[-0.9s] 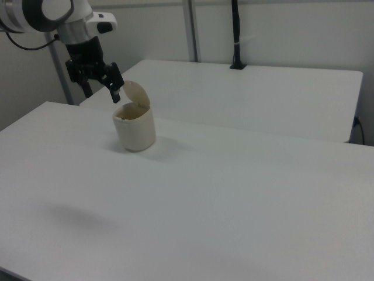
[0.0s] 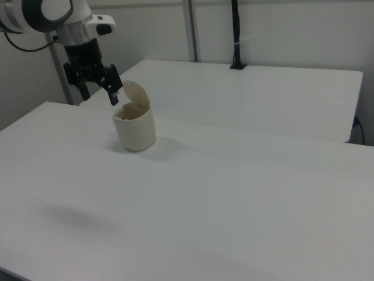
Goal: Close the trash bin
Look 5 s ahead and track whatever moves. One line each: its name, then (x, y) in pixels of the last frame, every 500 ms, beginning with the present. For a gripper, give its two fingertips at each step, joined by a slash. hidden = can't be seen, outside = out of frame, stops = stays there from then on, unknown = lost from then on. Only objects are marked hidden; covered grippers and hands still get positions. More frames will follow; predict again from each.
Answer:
gripper: (115, 103)/(90, 99) (115, 103)/(90, 99) (116, 104)/(90, 100) (119, 108)/(92, 105) (129, 97)/(112, 96) (122, 83)/(122, 83) (134, 70)/(133, 69) (136, 72)/(136, 72) (135, 79)/(135, 79) (133, 89)/(133, 89) (130, 100)/(130, 100)

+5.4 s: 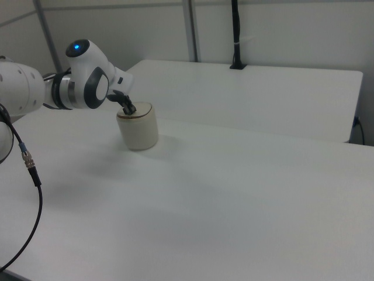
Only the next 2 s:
gripper: (134, 110)/(134, 110) (134, 114)/(134, 114) (129, 108)/(127, 104) (112, 103)/(103, 90) (101, 102)/(81, 92)

